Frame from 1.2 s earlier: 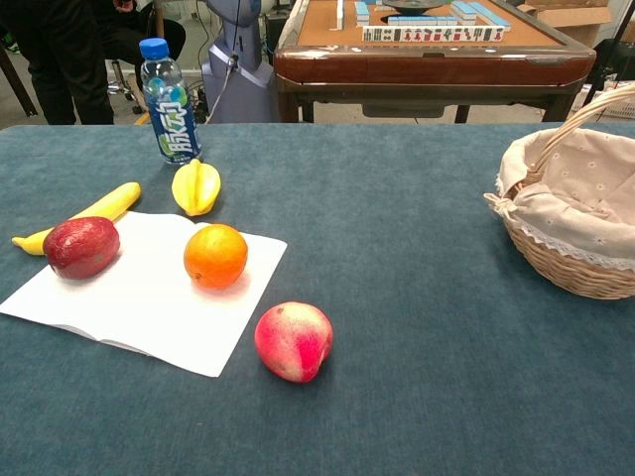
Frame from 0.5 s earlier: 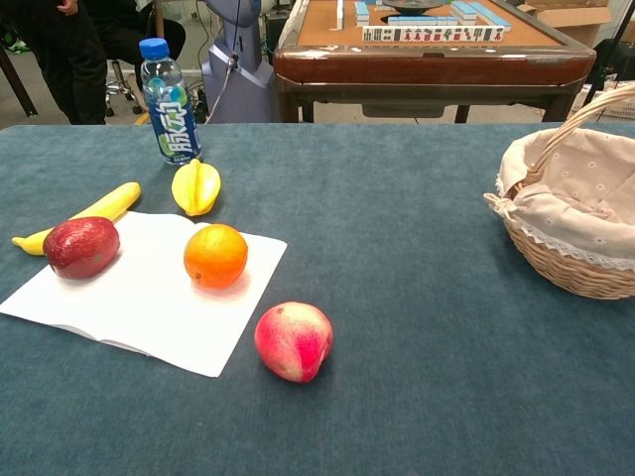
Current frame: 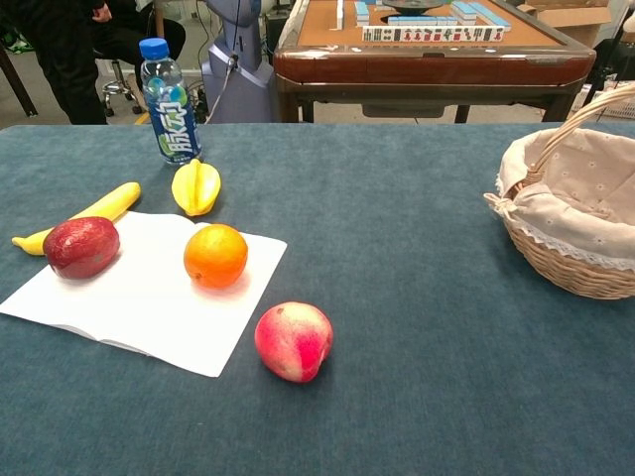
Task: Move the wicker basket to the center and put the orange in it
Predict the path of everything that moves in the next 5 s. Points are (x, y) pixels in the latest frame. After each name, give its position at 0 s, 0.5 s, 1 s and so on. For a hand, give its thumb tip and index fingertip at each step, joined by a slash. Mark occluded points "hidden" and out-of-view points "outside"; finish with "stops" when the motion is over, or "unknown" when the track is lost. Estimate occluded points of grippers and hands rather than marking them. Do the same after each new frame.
wicker basket: (589, 206) (593, 207) (600, 209) (573, 198) (483, 166) (379, 135) (343, 128) (313, 144) stops
red apple: hidden hidden hidden (595, 243) hidden hidden (336, 164) (293, 161) (313, 160) (298, 162) (304, 164)
right robot hand: outside (617, 111)/(610, 87) (631, 156)/(628, 140) (591, 146)/(598, 128) (489, 98)/(501, 83) (377, 62)/(389, 48) (341, 63)/(351, 45) (329, 106)/(338, 47) (422, 66)/(423, 5) (522, 43)/(526, 0) outside

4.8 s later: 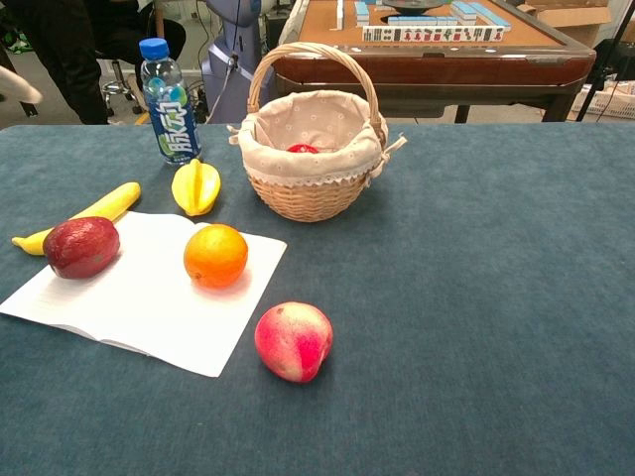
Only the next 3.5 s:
orange: (215, 256) (215, 256) (215, 256) (215, 254) (215, 225) (229, 122) (260, 103) (278, 142)
red apple: (303, 164) (305, 164) (308, 164) (309, 164) (309, 164) (309, 164) (309, 164) (320, 164)
left robot hand: (0, 164)/(39, 99) (117, 237)/(188, 165) (171, 268)/(240, 208) (193, 277)/(249, 222) (202, 251)/(241, 197) (220, 148)/(248, 86) (254, 128)/(278, 65) (231, 129)/(257, 48)

